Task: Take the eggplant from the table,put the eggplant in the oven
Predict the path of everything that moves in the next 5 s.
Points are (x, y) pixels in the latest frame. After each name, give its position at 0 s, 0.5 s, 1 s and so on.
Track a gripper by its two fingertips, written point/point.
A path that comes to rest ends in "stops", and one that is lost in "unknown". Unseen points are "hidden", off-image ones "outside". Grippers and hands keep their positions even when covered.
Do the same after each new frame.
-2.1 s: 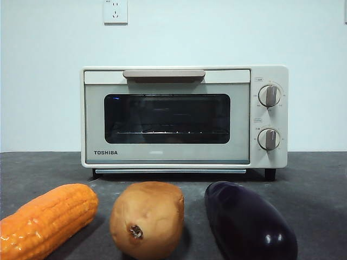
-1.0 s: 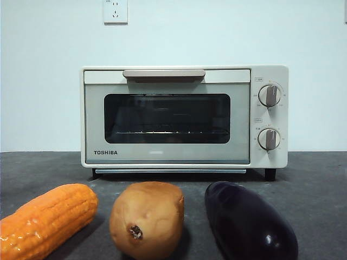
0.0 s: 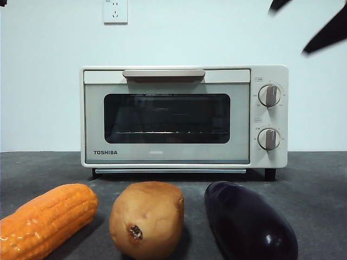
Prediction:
purple eggplant: (250, 224) (251, 224) (252, 224) (299, 128) (333, 36) hidden hidden (297, 23) (202, 83) (177, 107) (175, 124)
oven door with glass window: (167, 116) (167, 116) (167, 116) (167, 116) (167, 116) (166, 117) (164, 136) (162, 174) stops
left gripper: outside outside outside outside (125, 43)/(128, 41) (154, 76)/(159, 75) (132, 79)/(137, 78) (91, 70)/(95, 68) outside outside outside
right gripper: (271, 12)/(304, 53) (217, 166)/(266, 180) (202, 208)/(247, 209) (262, 121)/(292, 115) (313, 38)/(336, 30) outside outside (260, 12)/(270, 23) (169, 79)/(175, 89) (161, 100)/(162, 112) (156, 118)/(159, 129)

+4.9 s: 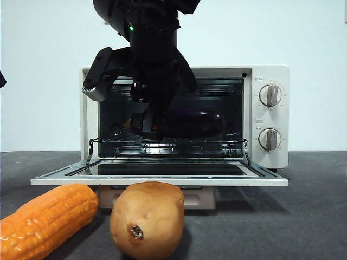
purple eggplant: (177, 123) (171, 125) (171, 125) (171, 125) (171, 125) (172, 122) (172, 115) (171, 117) stops
oven door with glass window: (162, 174) (162, 174) (162, 174) (162, 174) (162, 174) (162, 165) (163, 144) (166, 123) (168, 116) stops
left gripper: outside outside (12, 118)/(16, 115) (19, 176)/(25, 172) (33, 204)/(39, 200) (50, 191)/(55, 186) (62, 161)/(66, 157) (82, 113)/(84, 109) (80, 69)/(82, 66) (72, 21)/(74, 18) (52, 50)/(56, 45)
right gripper: (158, 118)/(160, 129) (152, 117)/(156, 130) (140, 114)/(145, 128) outside outside outside outside outside outside (258, 1)/(262, 5) (274, 43)/(276, 47)

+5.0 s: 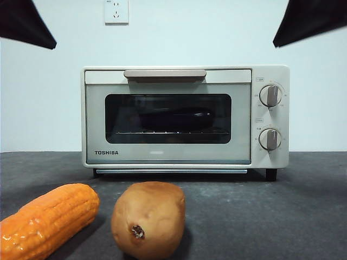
left gripper: (53, 49)/(56, 44) (45, 67)/(49, 62) (36, 51)/(40, 47) outside outside outside outside outside outside outside outside
right gripper: (273, 42)/(276, 47) (280, 62)/(282, 68) (277, 55)/(279, 60) (277, 55)/(279, 60) (277, 55)/(279, 60) (277, 55)/(279, 60) (277, 55)/(279, 60) outside outside outside outside

